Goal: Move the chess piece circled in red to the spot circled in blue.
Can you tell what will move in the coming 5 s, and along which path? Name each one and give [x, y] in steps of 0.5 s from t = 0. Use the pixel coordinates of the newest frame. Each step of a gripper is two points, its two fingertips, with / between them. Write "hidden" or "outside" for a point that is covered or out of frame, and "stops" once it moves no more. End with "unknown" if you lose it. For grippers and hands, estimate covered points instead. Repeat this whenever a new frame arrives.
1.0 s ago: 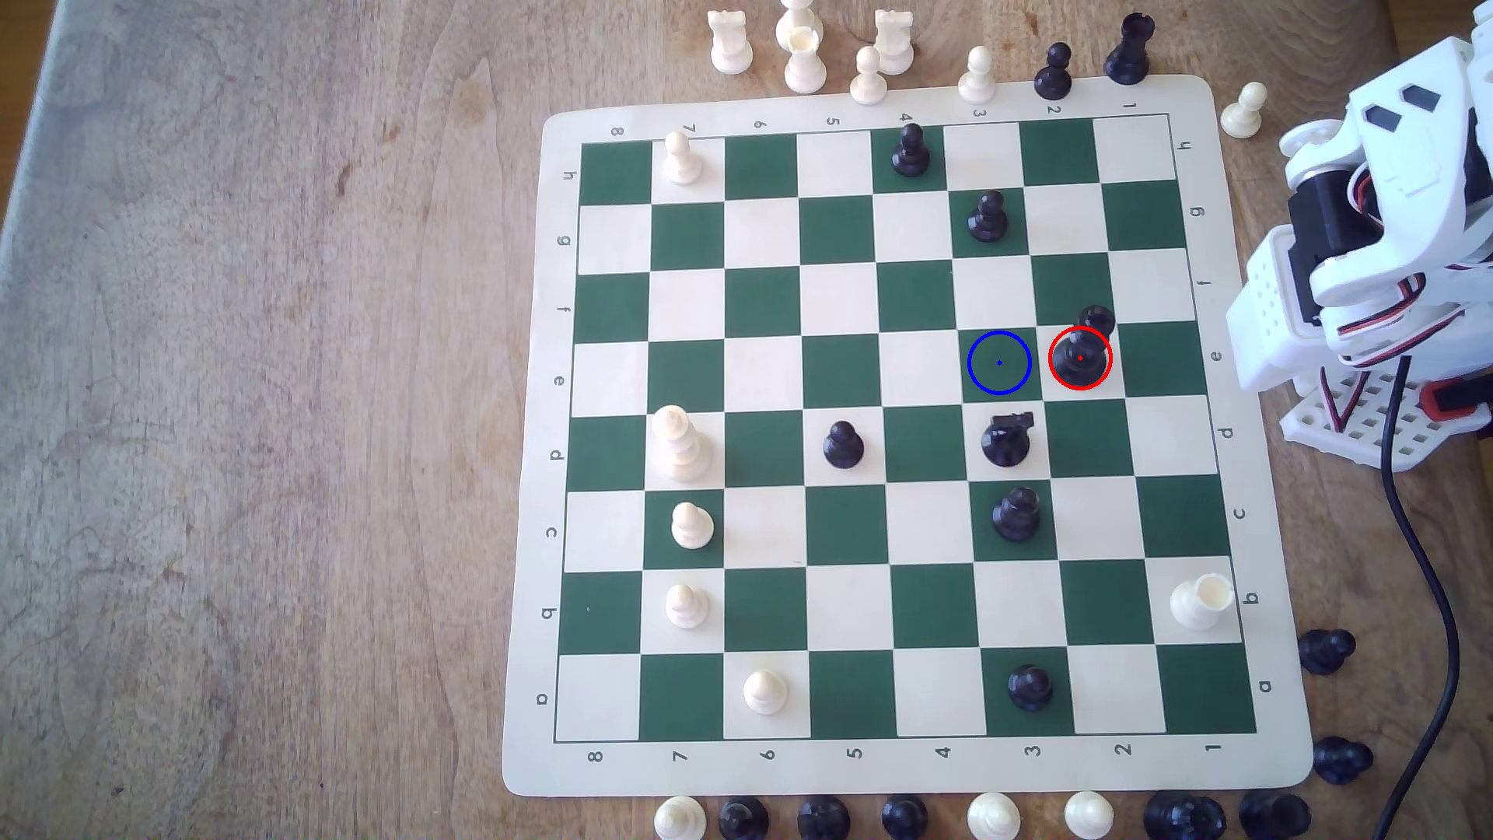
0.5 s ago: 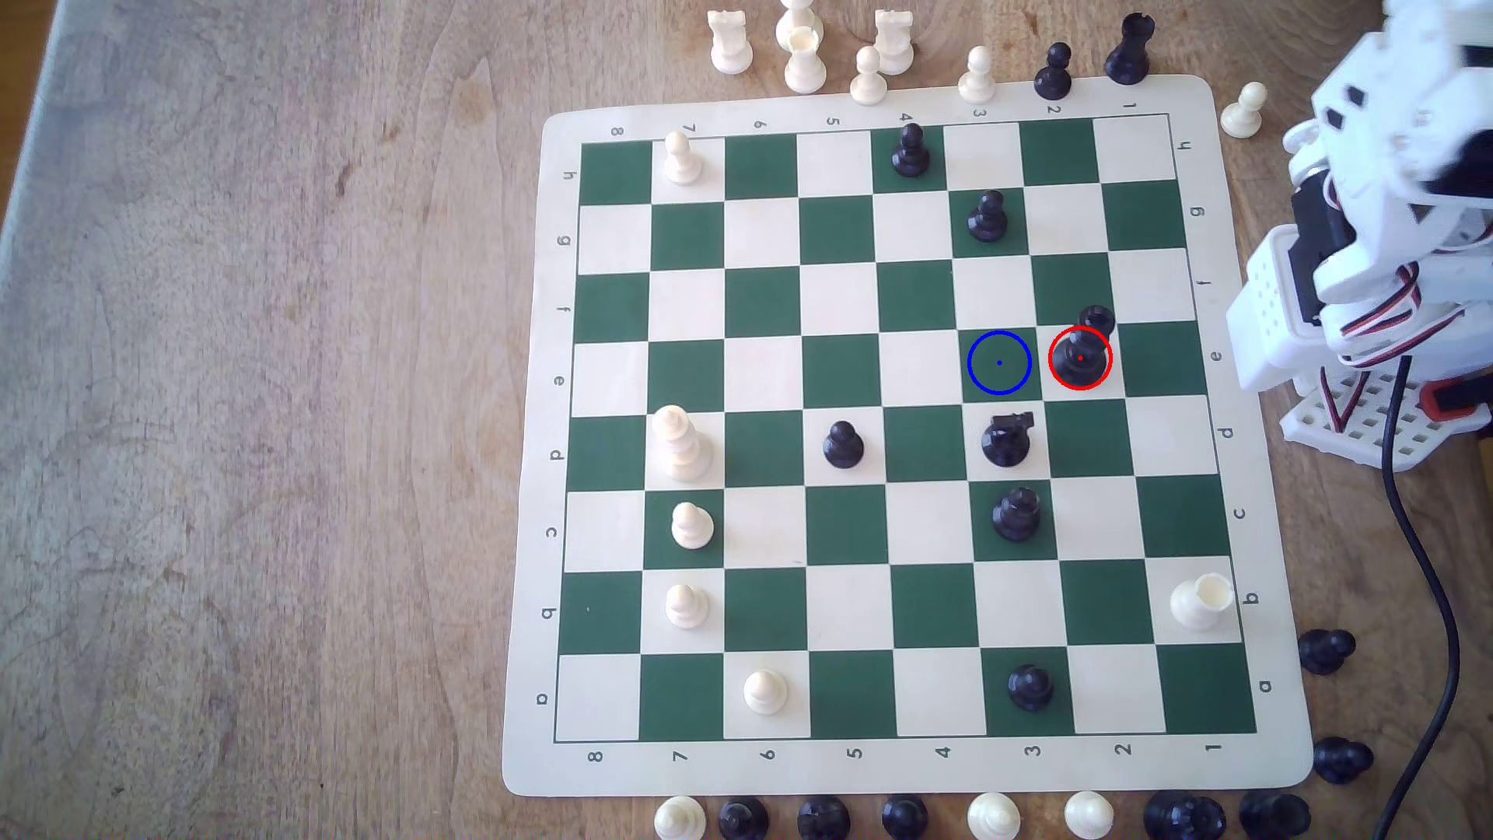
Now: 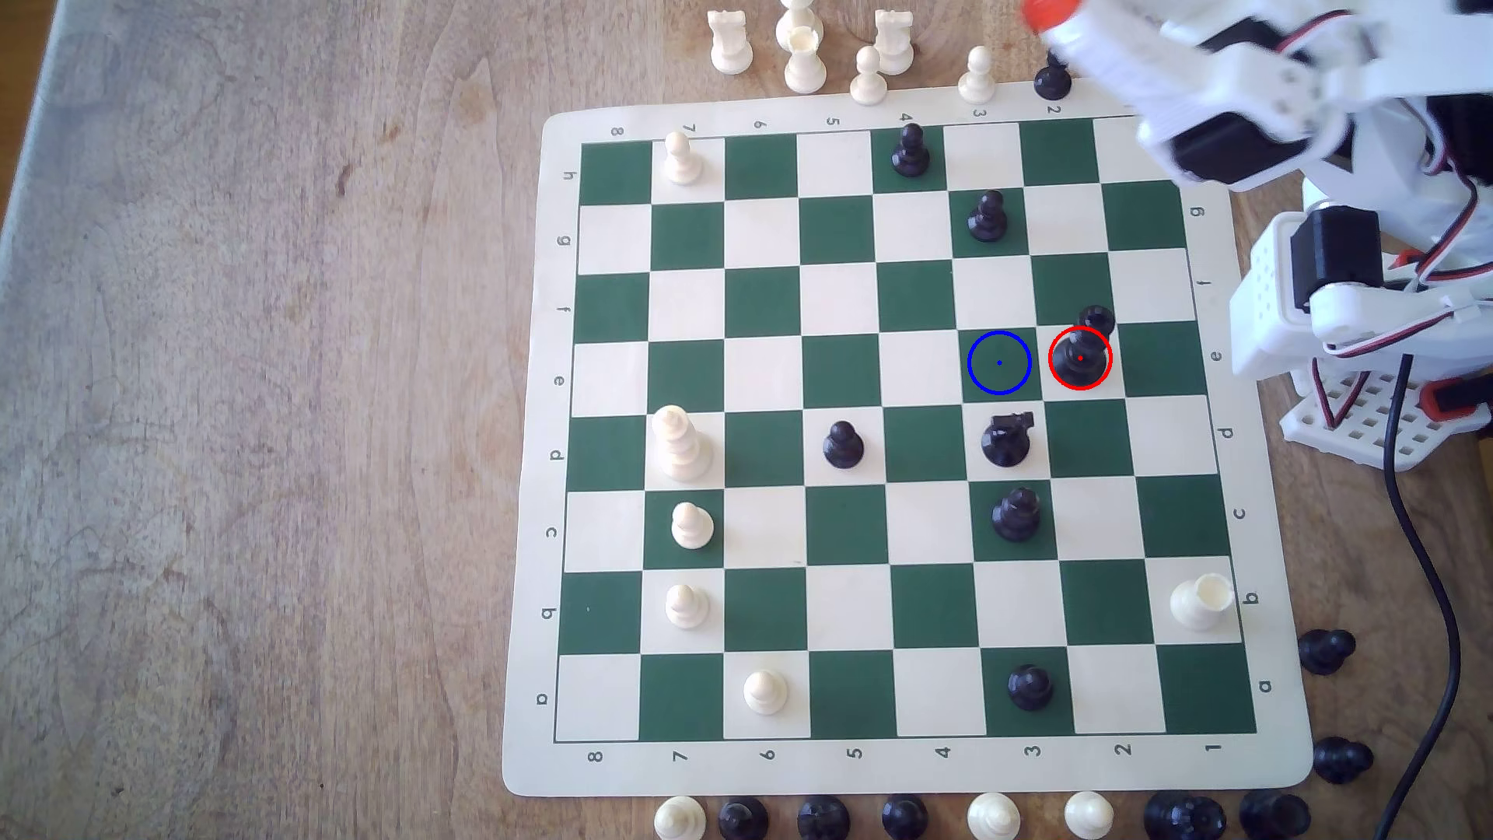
black chess king: [1082, 348] [1082, 348] [1082, 348] [1082, 348] [1082, 348] [1082, 348] [1082, 348] [1082, 348] [1084, 350] [1081, 322] [1015, 326]
gripper: [989, 22]/[989, 22] [998, 196]/[997, 182] [1082, 259]/[1073, 220] [1086, 293]/[1087, 259] [1098, 304]/[1103, 264] [1079, 328]/[1082, 290] [1076, 341]/[1077, 307] [1070, 350]/[1070, 321] [1078, 350]/[1078, 329] [1097, 313]/[1096, 290] [1012, 321]/[1012, 299]

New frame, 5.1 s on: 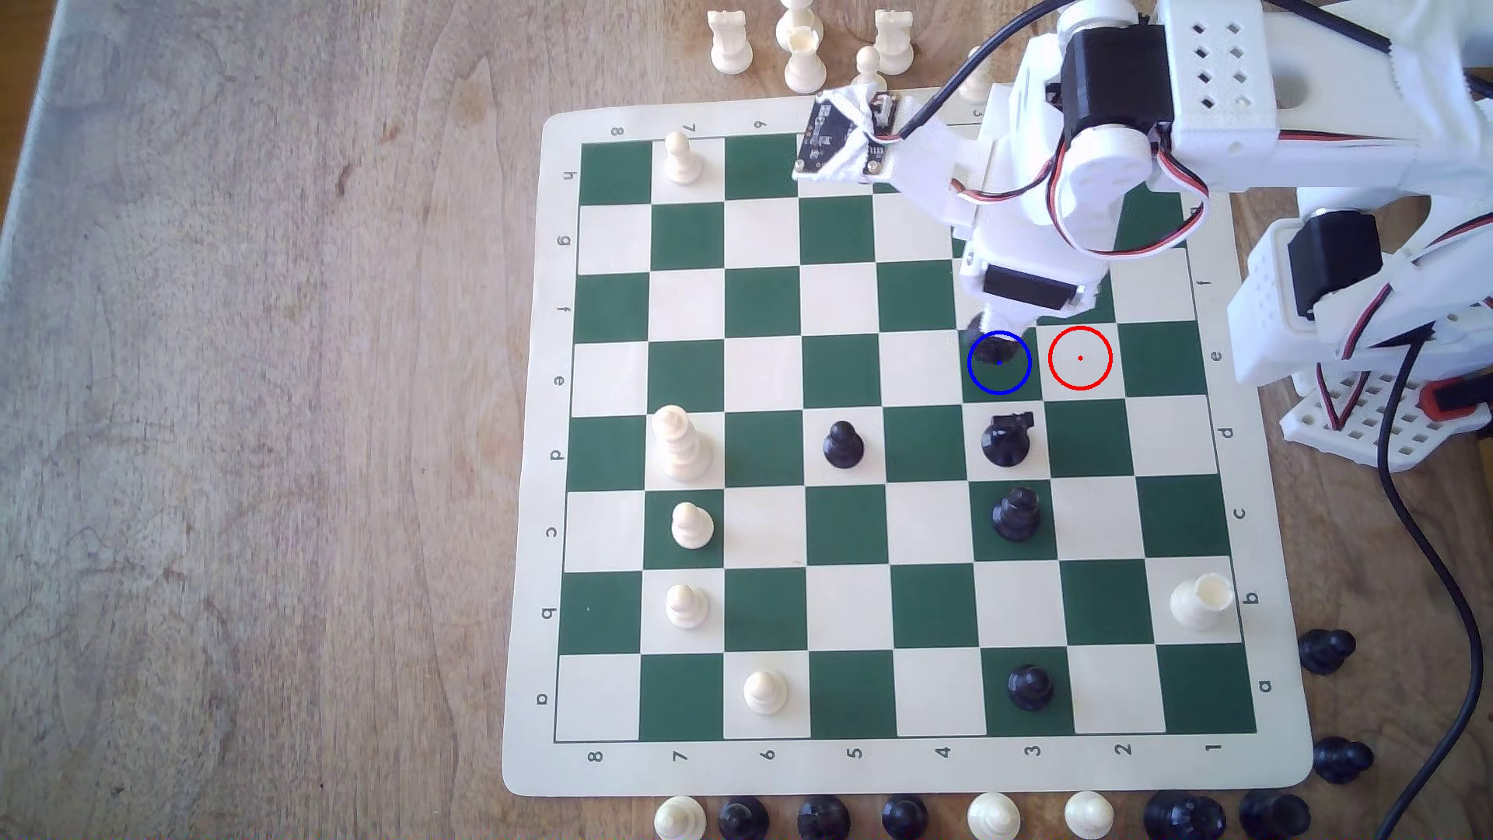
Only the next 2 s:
black chess king: [998, 329] [1001, 355] stops
gripper: [987, 323]/[987, 301] [982, 344]/[983, 323] [991, 350]/[992, 329] [986, 357]/[986, 321] [976, 340]/[978, 285]

